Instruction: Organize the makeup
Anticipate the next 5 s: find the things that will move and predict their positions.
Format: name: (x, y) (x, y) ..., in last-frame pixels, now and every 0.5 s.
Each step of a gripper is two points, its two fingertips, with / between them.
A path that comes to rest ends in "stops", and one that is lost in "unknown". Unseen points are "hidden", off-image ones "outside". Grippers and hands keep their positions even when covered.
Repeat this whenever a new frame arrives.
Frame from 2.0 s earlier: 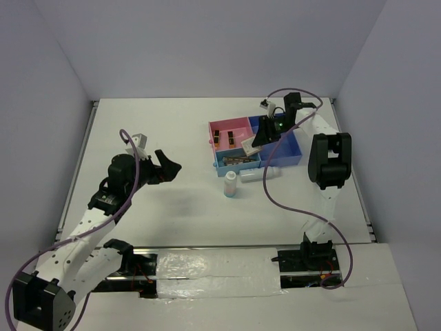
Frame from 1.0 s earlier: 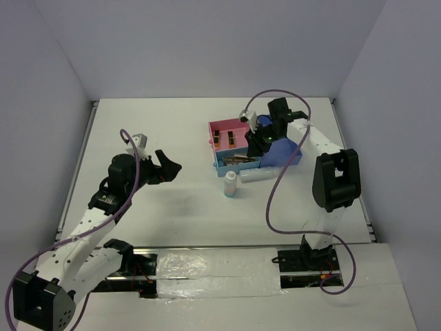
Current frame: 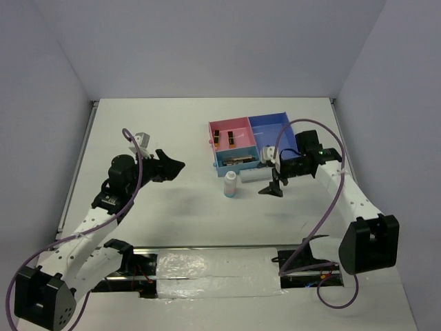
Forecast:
short white bottle with pink and teal base: (230, 184) (230, 184) (230, 184) (230, 184) (230, 184) (230, 184) (230, 185) (233, 179) (267, 135) (271, 137) (266, 136)
robot's left gripper: (170, 162)/(183, 163) (167, 167)/(183, 168) stops
robot's right gripper: (258, 191)/(257, 168) (253, 196)/(257, 173) (250, 192)/(254, 170) (246, 193)/(250, 171) (237, 194)/(240, 172) (229, 191)/(230, 171) (228, 189)/(227, 178) (231, 186)/(231, 174) (264, 135)/(271, 126) (268, 130)/(276, 126) (264, 128)/(272, 123)

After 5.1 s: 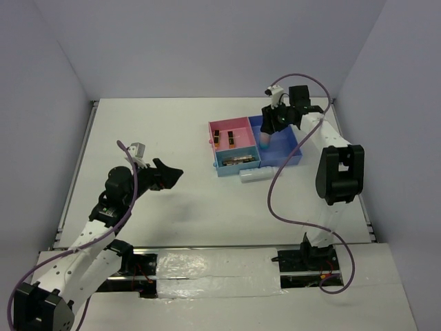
robot's right gripper: (261, 130)/(269, 125) (258, 135)/(269, 128) (260, 125)/(275, 115) (263, 127)/(265, 120) (260, 179)/(258, 168) (262, 184)/(259, 169) (258, 185)/(254, 170) (257, 185)/(252, 170) (257, 190)/(251, 171) (257, 192)/(251, 176) (257, 191)/(253, 181)

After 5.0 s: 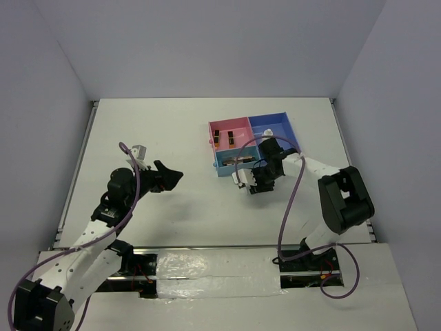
long white and pale blue bottle: (260, 177) (256, 170) (273, 126) (283, 117) (283, 127) (280, 135) stops
robot's left gripper: (166, 173)/(182, 172) (167, 171)/(182, 171) (168, 171)/(183, 170) (167, 170)/(182, 170) (167, 170)/(182, 170) (167, 171)/(182, 171) (171, 171)/(177, 171) (166, 164)/(183, 164) (165, 162)/(182, 163) stops
robot's right gripper: (257, 191)/(253, 181) (248, 179)/(248, 167) (267, 116)/(274, 108) (275, 111)/(283, 109) (276, 121)/(284, 119) (274, 125)/(286, 122) (276, 121)/(295, 115) (286, 134)/(308, 121) (287, 149)/(310, 141) stops

